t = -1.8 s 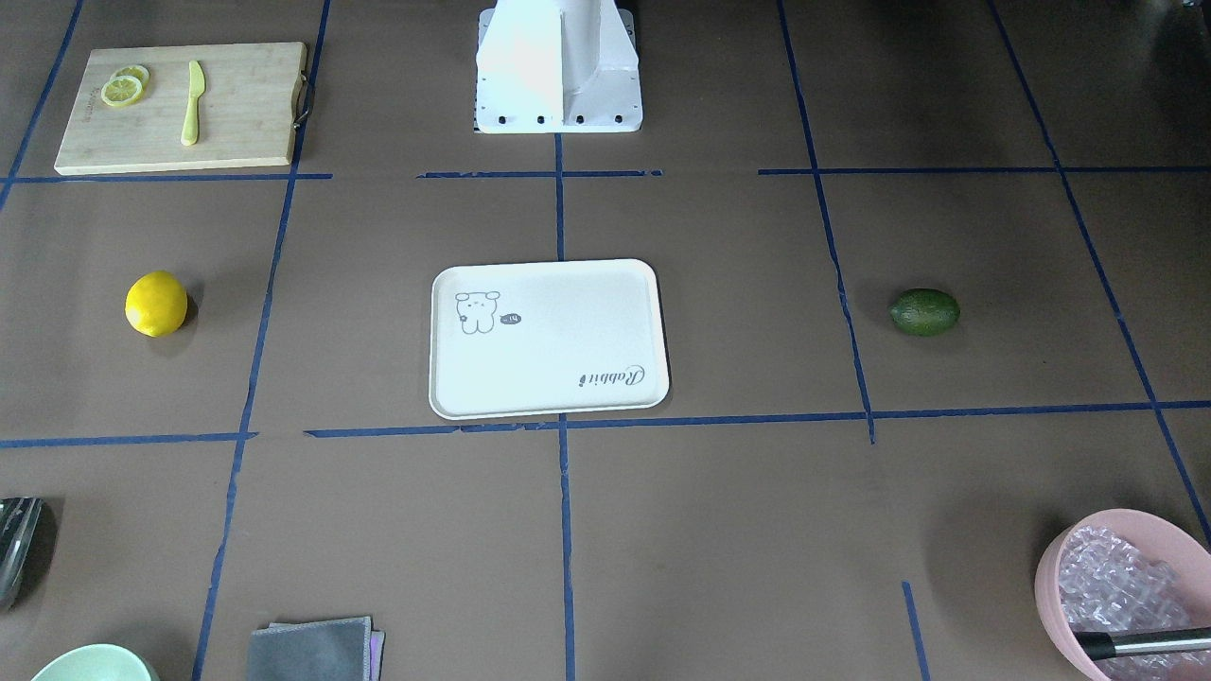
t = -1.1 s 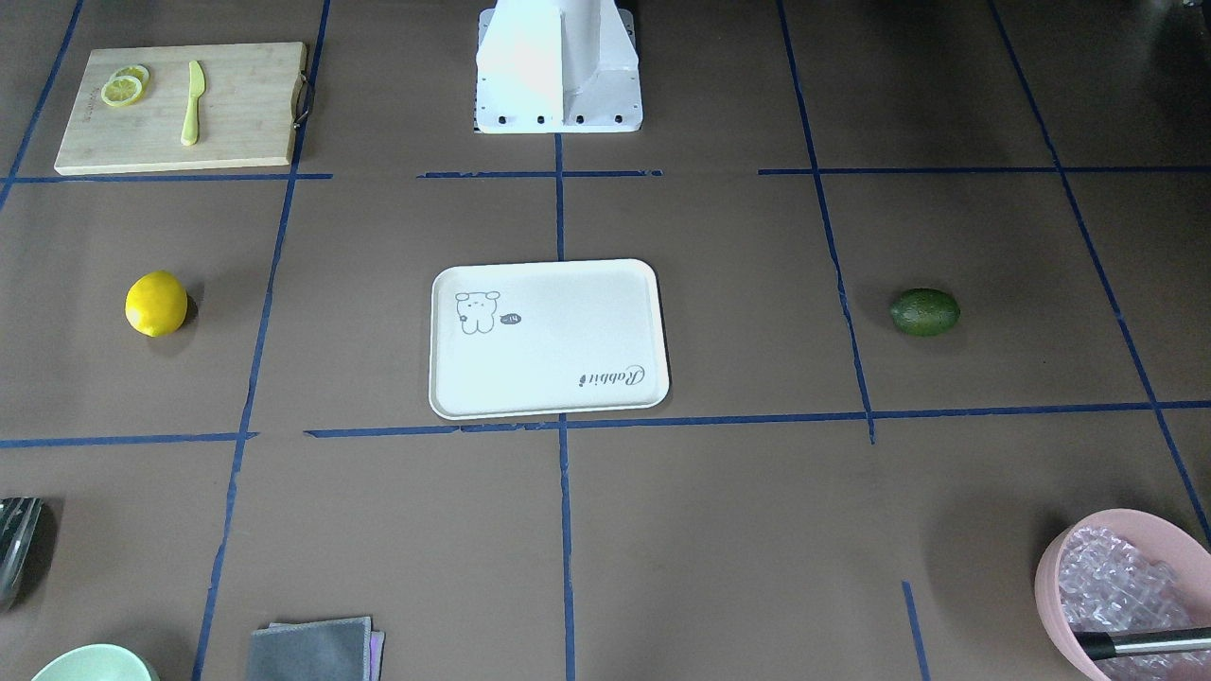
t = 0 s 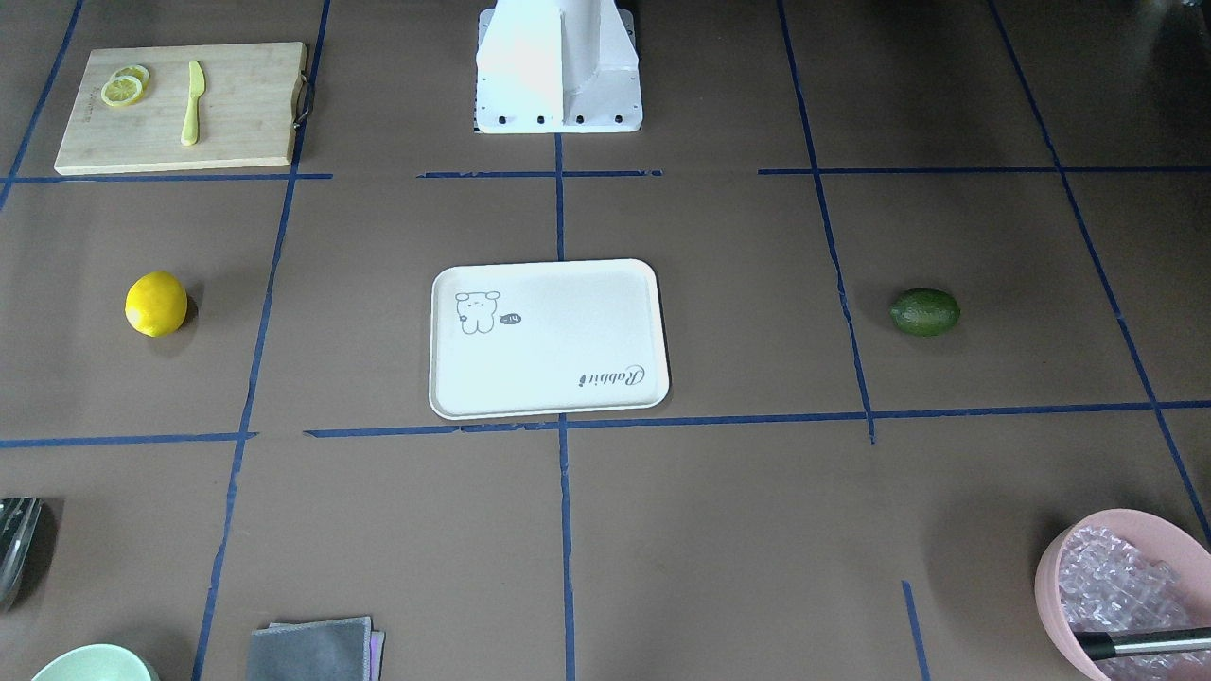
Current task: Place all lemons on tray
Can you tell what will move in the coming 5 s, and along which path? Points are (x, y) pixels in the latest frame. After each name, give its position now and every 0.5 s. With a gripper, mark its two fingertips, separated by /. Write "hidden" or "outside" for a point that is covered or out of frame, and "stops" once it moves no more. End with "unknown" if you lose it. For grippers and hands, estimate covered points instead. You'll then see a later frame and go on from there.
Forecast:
yellow lemon: (157, 305) (157, 305) (157, 305) (157, 305) (157, 305) (157, 305) (157, 305) (157, 305) (157, 305) (165, 306) (188, 309)
robot's right gripper: outside outside outside outside (35, 284)/outside (152, 291)/(79, 300) (184, 293)/(111, 303) (187, 296)/(115, 305) (194, 298)/(124, 307) (196, 300)/(129, 308) (204, 302)/(154, 309)

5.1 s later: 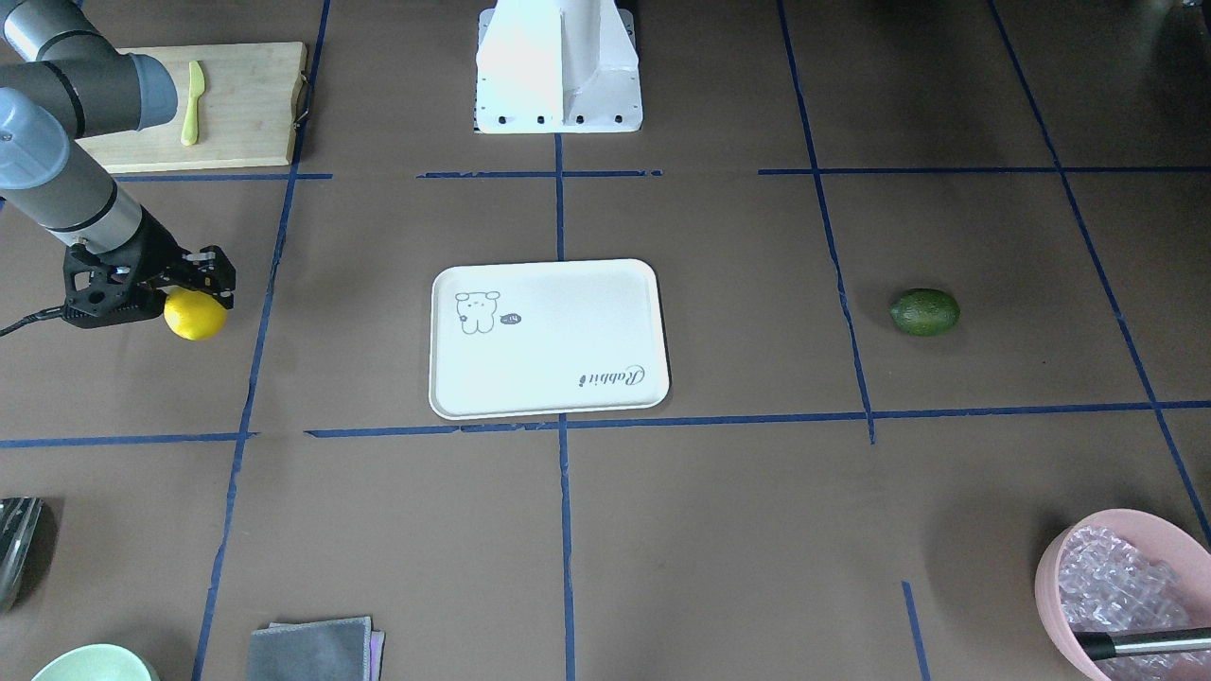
yellow lemon: (195, 310) (288, 318) (382, 326) (475, 334) (487, 335) stops
robot's left gripper: outside outside outside outside outside outside outside (1173, 219)/(1118, 214) (1050, 232)/(1000, 245) (980, 254)/(943, 289) (945, 275)/(928, 321)
robot's right gripper: (229, 305)/(180, 313) (400, 308)/(353, 312) (501, 329)/(455, 327) (510, 334)/(464, 331) (514, 335)/(466, 332) (519, 331)/(456, 326) (457, 311)/(389, 305) (261, 305)/(190, 305) (163, 305)/(87, 311) (152, 304)/(75, 310) (150, 305)/(73, 310)

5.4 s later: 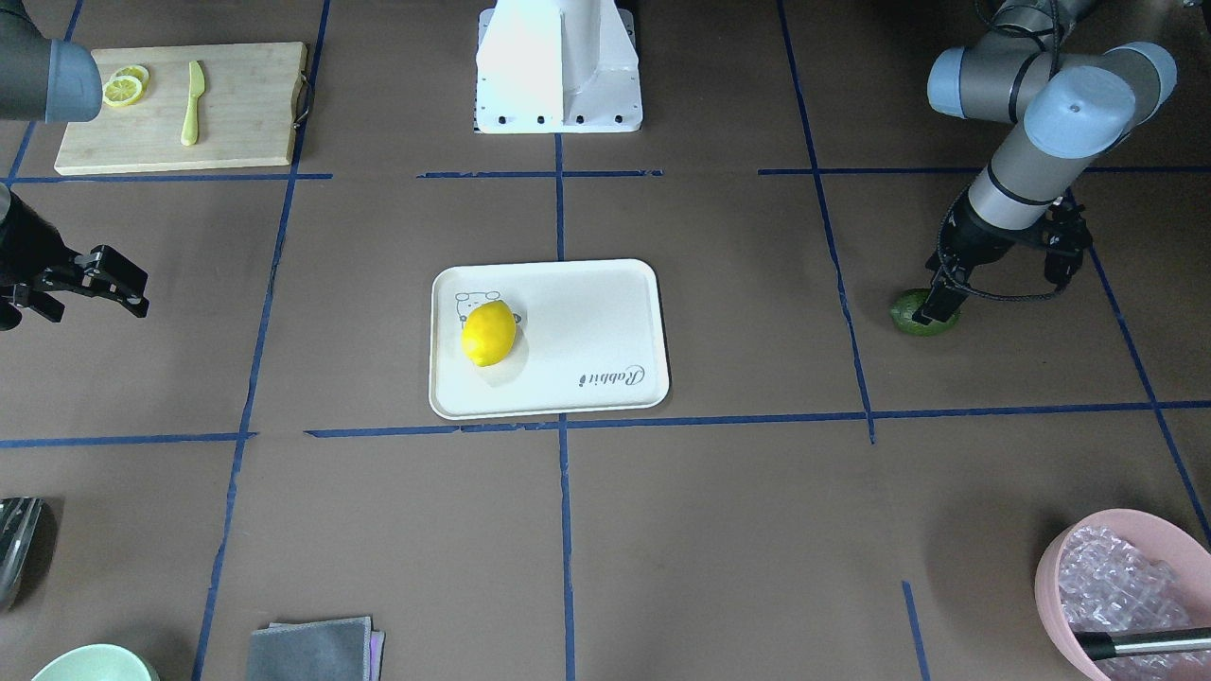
dark green lemon: (923, 312) (923, 312) (923, 312) (923, 312) (923, 312) (923, 312) (923, 312) (860, 310) (789, 308) (716, 310) (643, 319)
robot's left gripper: (930, 274)/(918, 322) (923, 276)/(913, 325) (928, 280)/(919, 330) (928, 284)/(920, 334) (932, 288)/(925, 338) (928, 290)/(920, 340) (926, 295)/(919, 339) (913, 291)/(900, 326) (824, 294)/(790, 317) (729, 313)/(680, 315) (654, 325)/(604, 319)
robot's right gripper: (143, 312)/(64, 316) (135, 317)/(54, 321) (128, 322)/(45, 324) (126, 324)/(42, 326) (126, 324)/(42, 327) (126, 324)/(42, 326) (125, 324)/(41, 326) (126, 324)/(43, 327) (126, 321)/(42, 325) (122, 308)/(38, 314) (121, 302)/(38, 308)

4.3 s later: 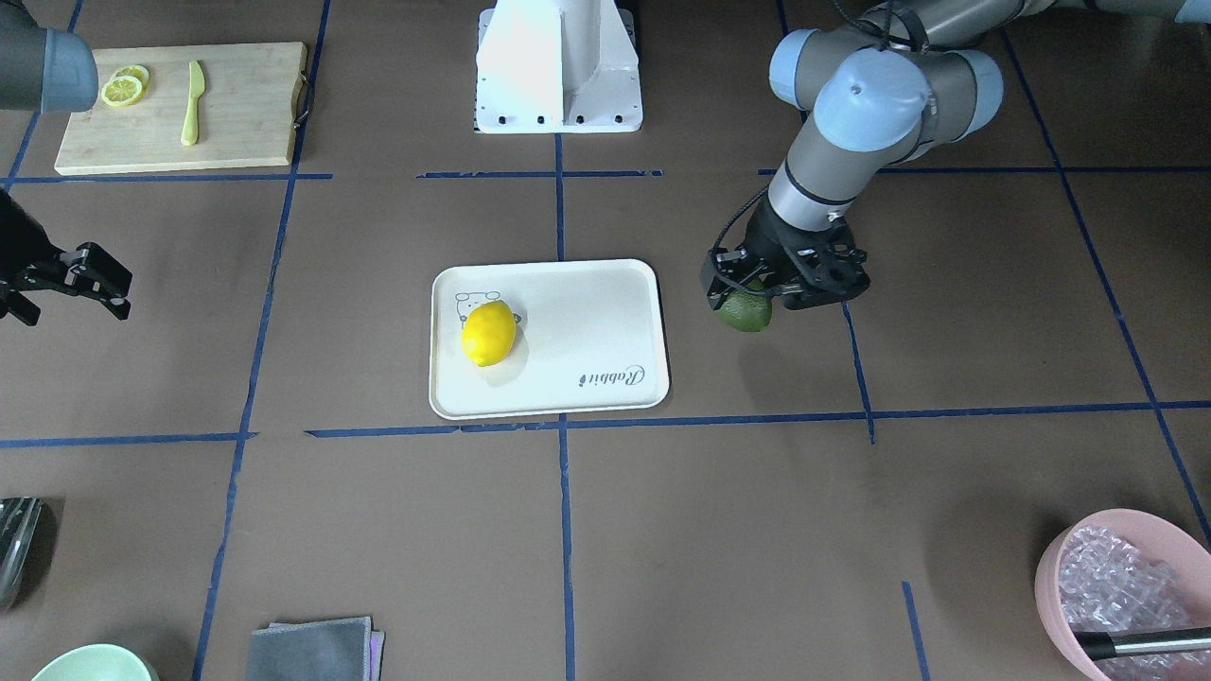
dark green lemon: (744, 306) (670, 316) (616, 321) (604, 320) stops
robot's left gripper: (761, 299)/(714, 308) (679, 327)/(629, 322) (627, 324)/(578, 317) (618, 330)/(569, 323) (619, 329)/(569, 322) (631, 329)/(565, 320) (741, 322)/(673, 309) (1002, 335)/(930, 314) outside/(1162, 280) outside outside
robot's right gripper: (124, 314)/(40, 319) (121, 304)/(37, 309) (122, 296)/(39, 302) (122, 293)/(39, 299) (122, 292)/(39, 299) (122, 292)/(39, 298) (95, 282)/(11, 289) (27, 270)/outside outside outside outside

